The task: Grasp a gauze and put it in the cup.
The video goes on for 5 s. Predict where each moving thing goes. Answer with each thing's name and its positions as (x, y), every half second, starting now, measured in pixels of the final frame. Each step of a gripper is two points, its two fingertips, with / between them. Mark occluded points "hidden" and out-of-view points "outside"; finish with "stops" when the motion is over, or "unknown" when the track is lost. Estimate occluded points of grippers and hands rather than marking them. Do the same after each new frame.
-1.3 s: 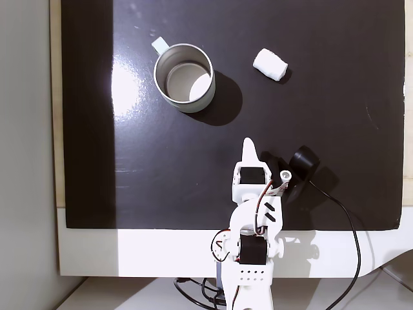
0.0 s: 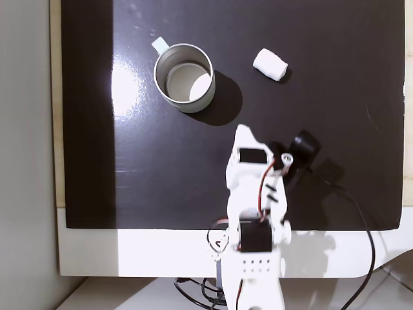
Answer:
gripper: (242, 125)/(242, 125) (264, 93)/(268, 86) (266, 80)/(276, 63) (263, 77)/(274, 58) (264, 77)/(276, 59) (267, 83)/(276, 70) (268, 81)/(270, 77) (271, 72)/(274, 68) (254, 75)/(256, 69) (185, 87)/(185, 82) (181, 88)/(181, 83)

